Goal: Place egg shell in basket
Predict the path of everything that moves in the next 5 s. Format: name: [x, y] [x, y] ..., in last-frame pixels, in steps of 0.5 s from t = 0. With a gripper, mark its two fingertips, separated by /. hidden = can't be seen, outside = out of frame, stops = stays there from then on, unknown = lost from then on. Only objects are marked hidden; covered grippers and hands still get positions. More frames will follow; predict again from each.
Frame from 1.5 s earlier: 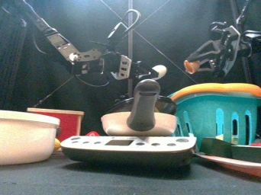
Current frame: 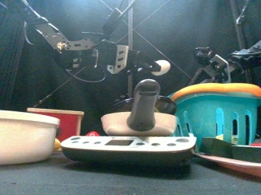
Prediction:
left gripper: [160, 67]/[157, 70] [160, 67]/[157, 70] [159, 67]/[156, 71] [158, 67]/[154, 71] [158, 67]/[153, 71] [145, 65]/[141, 70] [124, 61]/[121, 67] [97, 54]/[96, 63] [83, 48]/[83, 58] [96, 45]/[95, 53] [106, 48]/[105, 55]
right gripper: [186, 92]/[191, 96] [188, 96]/[194, 99] [181, 92]/[187, 97] [179, 91]/[185, 96] [180, 92]/[186, 96] [180, 92]/[186, 97] [180, 92]/[186, 97] [180, 92]/[186, 97] [181, 94]/[187, 98] stops

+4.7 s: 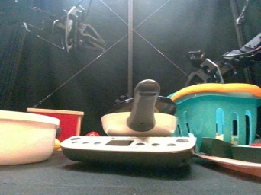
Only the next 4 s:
large white bowl: [26, 137] [26, 137] [26, 137] [26, 137] [26, 137] [27, 137] [30, 137] stops
left gripper: [106, 44]/[104, 50] [106, 52]/[105, 59] [77, 72]/[74, 75] [30, 89]/[26, 92] [0, 107]/[0, 109] [2, 115]/[0, 116] [7, 121]/[0, 123] [12, 131]/[3, 132] [17, 140]/[7, 142]
right gripper: [181, 95]/[188, 99] [181, 95]/[188, 99] [181, 95]/[188, 99] [181, 95]/[187, 99] [180, 95]/[186, 99] [178, 96]/[184, 100] [175, 98]/[181, 102] stops

